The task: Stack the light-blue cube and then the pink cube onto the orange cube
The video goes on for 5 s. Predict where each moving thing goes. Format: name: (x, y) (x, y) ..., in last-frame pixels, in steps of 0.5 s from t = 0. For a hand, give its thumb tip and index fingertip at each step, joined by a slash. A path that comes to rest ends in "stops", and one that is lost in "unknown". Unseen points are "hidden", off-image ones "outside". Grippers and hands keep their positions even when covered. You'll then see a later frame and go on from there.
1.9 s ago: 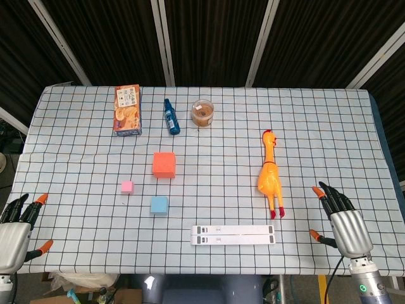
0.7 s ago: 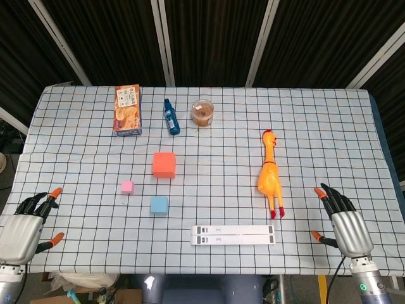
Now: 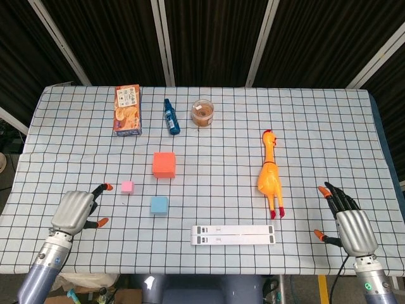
light-blue cube: (159, 205) (159, 205) (159, 205) (159, 205) (159, 205) (159, 205) (159, 205) (159, 197) (157, 179) (157, 164) (161, 160)
left robot hand: (108, 219)/(112, 188) (142, 220)/(147, 191) (155, 217)/(158, 190) (156, 215)/(158, 191) (156, 215)/(158, 192) (156, 215)/(158, 194) (156, 213)/(158, 195) (156, 206)/(157, 188) (153, 188)/(154, 170) (153, 173)/(154, 154) (157, 168)/(159, 150)

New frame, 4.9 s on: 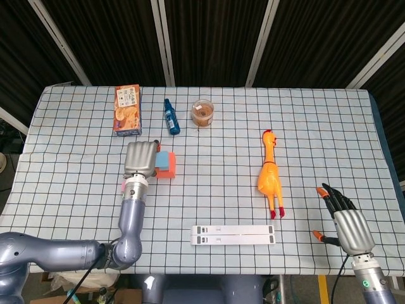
left robot hand: (156, 168)/(159, 151) (158, 167)/(159, 148) (158, 167)/(160, 149) (158, 167)/(161, 149) (158, 168)/(160, 146) (156, 170)/(160, 144) (118, 188)/(121, 164) (111, 201)/(113, 180) (120, 200)/(121, 180) (117, 198)/(118, 178) (121, 196)/(122, 177)

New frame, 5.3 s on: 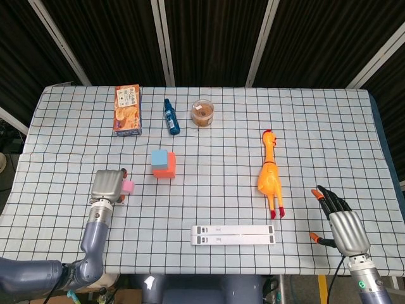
pink cube: (128, 187) (128, 187) (128, 187) (128, 187) (128, 188) (129, 188) (130, 182) (131, 168) (139, 156) (148, 153) (153, 153)
left robot hand: (124, 196)/(125, 177) (127, 194)/(128, 177) (127, 193)/(129, 177) (128, 193)/(130, 180) (128, 194)/(130, 181) (129, 193)/(130, 181) (129, 187)/(130, 175) (130, 175)/(131, 161) (140, 163)/(139, 149) (147, 159)/(147, 146) (151, 159)/(151, 146)

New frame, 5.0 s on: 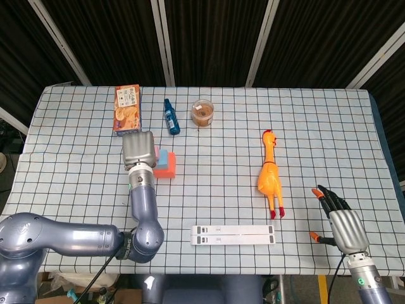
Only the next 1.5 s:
left robot hand: (151, 159)/(151, 146) (155, 161)/(155, 148) (156, 163)/(157, 145) (155, 163)/(157, 138)

